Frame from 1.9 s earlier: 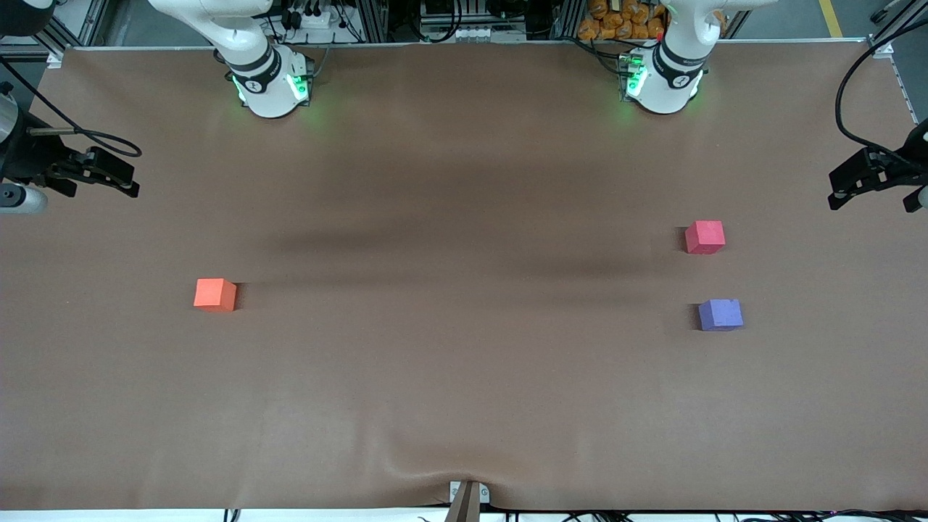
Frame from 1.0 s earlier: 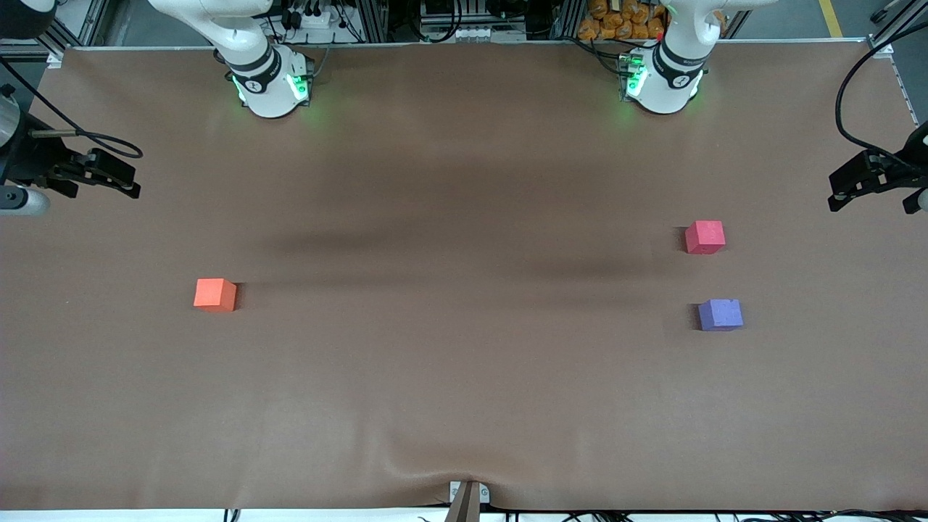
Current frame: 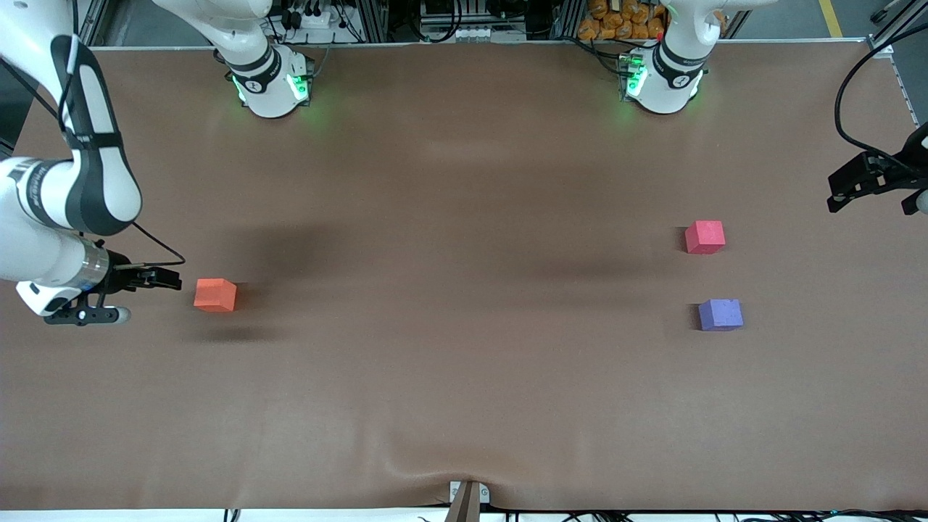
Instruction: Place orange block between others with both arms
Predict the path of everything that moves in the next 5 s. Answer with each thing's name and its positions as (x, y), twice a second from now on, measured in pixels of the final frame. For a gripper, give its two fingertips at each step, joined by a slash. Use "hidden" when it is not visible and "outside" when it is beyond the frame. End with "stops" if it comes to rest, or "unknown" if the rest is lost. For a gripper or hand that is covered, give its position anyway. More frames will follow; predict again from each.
orange block: (215, 294) (215, 294) (215, 294) (215, 295) (223, 297) (291, 298) (388, 277) (435, 262) (450, 257) stops
robot's left gripper: (833, 208)/(902, 209) (830, 210)/(899, 211) (827, 213)/(895, 214) (828, 213)/(895, 214) (826, 215)/(893, 217) (824, 217)/(891, 218) (823, 217)/(890, 218) (818, 219)/(883, 221) (800, 225)/(861, 229) (775, 230)/(834, 233) (717, 230)/(773, 232)
robot's right gripper: (135, 287)/(177, 285) (157, 298)/(196, 296) (179, 297)/(217, 295) (187, 299)/(224, 297) (205, 301)/(228, 299) (264, 310)/(287, 302) (381, 280)/(403, 274) (432, 259)/(453, 257) (437, 261)/(458, 260) (435, 262)/(464, 260) (402, 274)/(443, 273)

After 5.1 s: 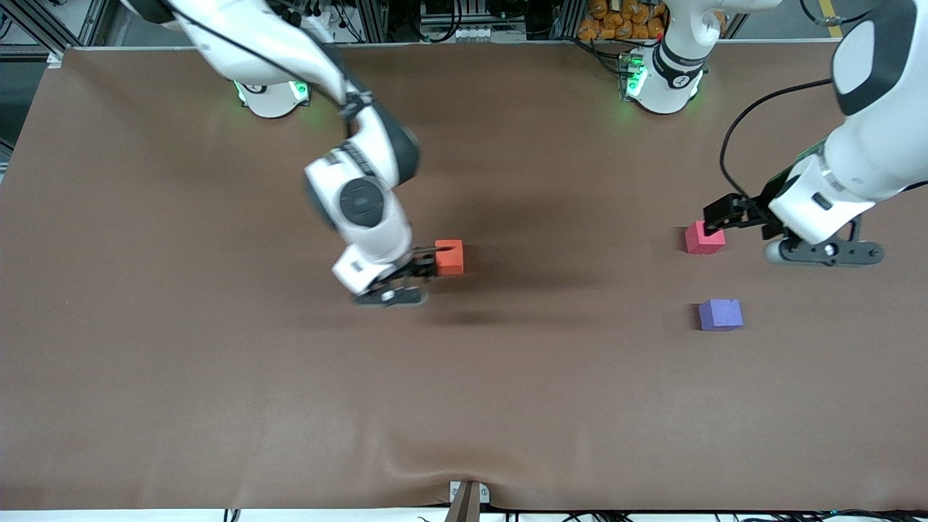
orange block: (450, 257) (450, 257) (450, 257) (450, 257) (450, 257) (450, 257) (450, 257) (450, 257) (450, 257) (474, 266) (509, 278)
robot's left gripper: (707, 231)/(761, 234) (626, 233)/(678, 230) (545, 240)/(596, 237) (465, 238)/(511, 234) (431, 248)/(472, 245) (428, 252)/(468, 249) (430, 259)/(468, 256) (430, 259)/(468, 256) (429, 256)/(463, 254) (435, 258)/(457, 257) (469, 269)/(492, 264)
robot's right gripper: (381, 280)/(423, 279) (265, 317)/(310, 316) (160, 304)/(210, 297) (74, 263)/(126, 251) (57, 223)/(111, 213) (74, 218)/(127, 210) (95, 219)/(148, 211) (123, 219)/(176, 211) (79, 208)/(130, 207) (74, 201)/(125, 200) (69, 198)/(121, 197)

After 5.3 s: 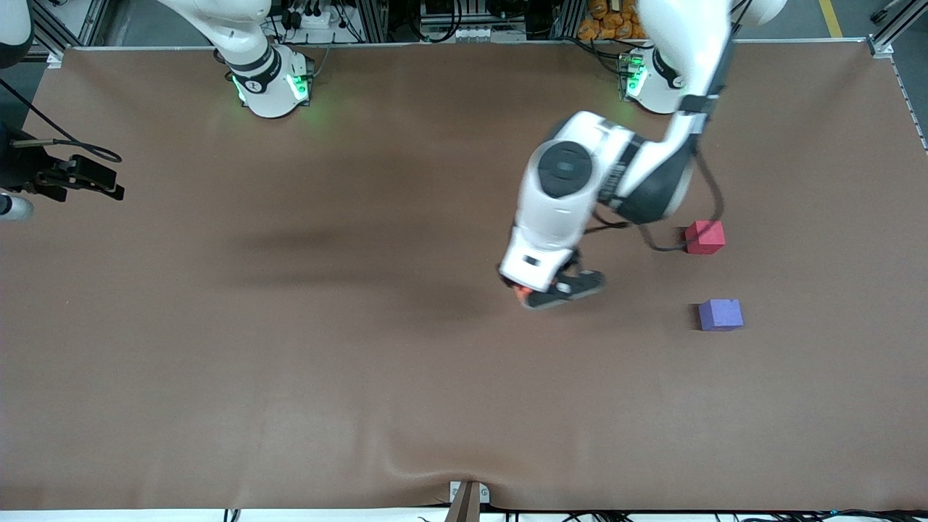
orange block: (531, 286) (640, 301) (701, 297) (736, 289) (727, 274) (732, 268) (726, 270) (720, 272) (716, 275) stops
robot's left gripper: (521, 286)/(544, 278) (635, 300)/(658, 293) (708, 304)/(730, 296) (723, 291)/(743, 285) (719, 274)/(740, 270) (725, 268)/(746, 265) (715, 270)/(736, 268) (713, 272)/(733, 270) (710, 276)/(730, 274) (708, 277)/(728, 275) (699, 278)/(723, 276)
robot's right gripper: (68, 196)/(121, 195) (66, 195)/(120, 193) (60, 193)/(115, 192) (59, 191)/(115, 190) (46, 191)/(105, 189) stops

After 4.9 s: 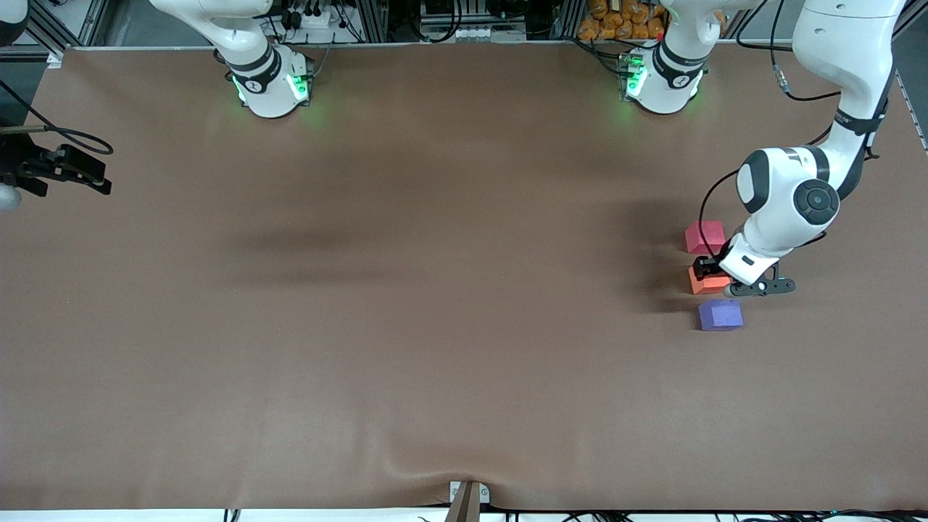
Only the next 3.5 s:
robot's left gripper: (700, 278)/(723, 276) (700, 281)/(739, 279) (734, 283)/(777, 280) (767, 292)/(816, 289) (800, 295)/(856, 292) (832, 227)/(896, 225) (839, 203)/(904, 200) (859, 202)/(927, 196)

